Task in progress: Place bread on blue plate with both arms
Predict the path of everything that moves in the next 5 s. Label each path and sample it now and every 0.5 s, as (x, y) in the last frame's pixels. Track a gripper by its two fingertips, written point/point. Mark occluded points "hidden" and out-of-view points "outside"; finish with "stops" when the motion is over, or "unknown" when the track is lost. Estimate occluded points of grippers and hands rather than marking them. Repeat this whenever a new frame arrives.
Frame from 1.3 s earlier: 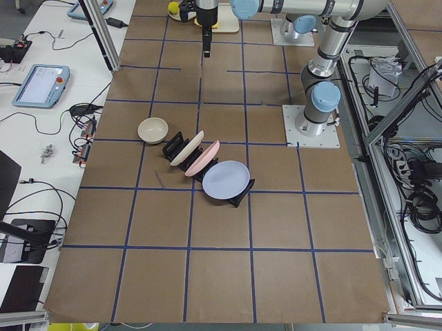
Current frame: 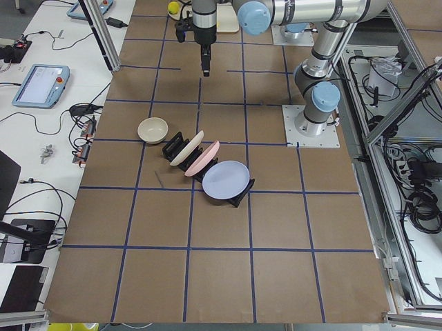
blue plate: (226, 180) (226, 180) (226, 180) (226, 180) (226, 180) (226, 180) (226, 180) (229, 174) (236, 163) (242, 152) (240, 126)
yellow bread: hidden hidden hidden (207, 23) (209, 16) (213, 6) (218, 1) stops
left gripper: outside outside outside (204, 26)/(203, 21) (206, 19)/(205, 16) (209, 8)/(209, 5) outside outside outside outside outside
right gripper: (206, 77)/(206, 72) (209, 118)/(209, 112) (212, 159)/(212, 152) (215, 201)/(215, 193) (215, 208)/(215, 199) (215, 210)/(216, 200) (216, 209)/(217, 201) (219, 202)/(220, 196) (225, 191)/(225, 185) (231, 180)/(231, 174) (234, 150)/(233, 145)

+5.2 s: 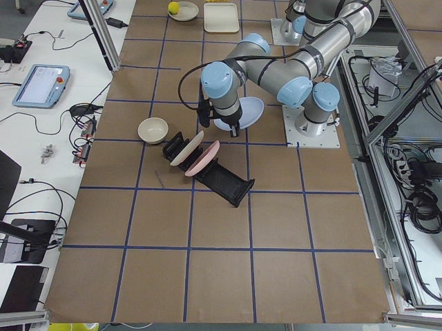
blue plate: (239, 113) (215, 93) (192, 72) (191, 67) stops
yellow bread: (218, 0) (217, 0) (216, 0) (216, 0) (216, 0) (208, 15) (199, 36) (192, 53) (190, 58) (188, 63) (188, 63)
left gripper: outside outside outside outside outside outside outside (187, 53)/(185, 49) (182, 51)/(181, 47) (176, 50)/(176, 45) outside
right gripper: (235, 136)/(234, 131) (214, 113)/(214, 108) (194, 90)/(193, 86) (192, 82)/(191, 79) (192, 80)/(192, 76) (199, 75)/(198, 70) (207, 69)/(206, 64) (213, 64)/(213, 59) stops

